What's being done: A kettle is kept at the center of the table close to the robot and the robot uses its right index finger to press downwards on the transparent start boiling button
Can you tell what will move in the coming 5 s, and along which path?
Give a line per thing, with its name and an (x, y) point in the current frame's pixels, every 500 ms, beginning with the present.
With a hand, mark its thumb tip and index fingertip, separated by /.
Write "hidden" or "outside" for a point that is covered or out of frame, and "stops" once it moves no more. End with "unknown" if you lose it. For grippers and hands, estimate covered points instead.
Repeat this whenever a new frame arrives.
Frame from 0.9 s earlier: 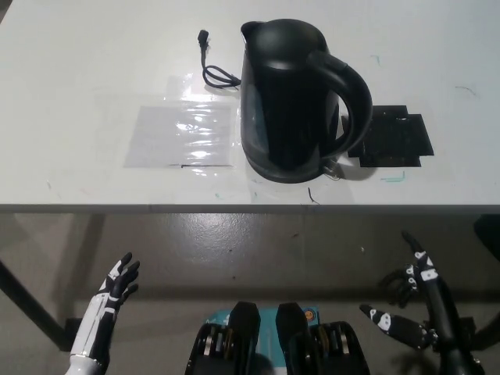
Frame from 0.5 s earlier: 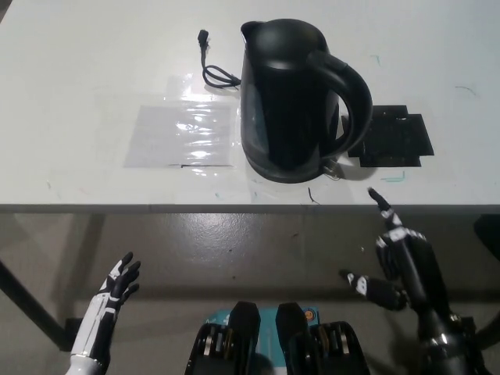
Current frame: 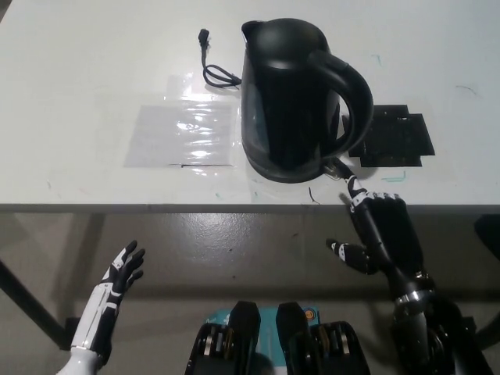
left robot hand: (124, 268)/(134, 242) (126, 266)/(137, 238) (126, 266)/(139, 238) (127, 265)/(139, 237) (127, 264)/(139, 236) (127, 263)/(140, 234) (127, 259)/(140, 230) (127, 257)/(141, 228) (128, 255)/(141, 225) (129, 252)/(141, 223) (129, 251)/(141, 221)
right robot hand: (328, 242)/(334, 160) (341, 249)/(341, 170) (341, 244)/(341, 166) (341, 243)/(339, 165) (341, 241)/(339, 164) (340, 239)/(337, 161) (338, 236)/(336, 160) (337, 235)/(334, 159) (334, 235)/(330, 159) (334, 236)/(328, 160) (339, 252)/(329, 174)

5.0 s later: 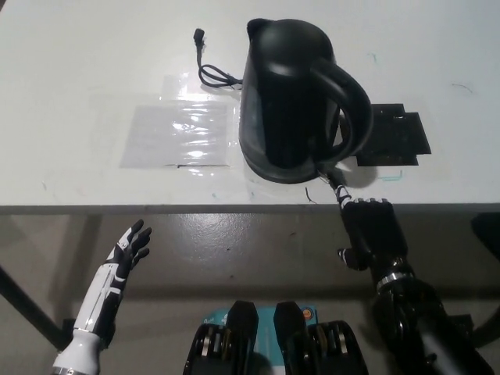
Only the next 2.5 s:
right robot hand: (339, 252)/(329, 174) (341, 242)/(342, 160) (349, 254)/(372, 167) (385, 275)/(439, 186) (405, 291)/(462, 210) (391, 301)/(447, 223)

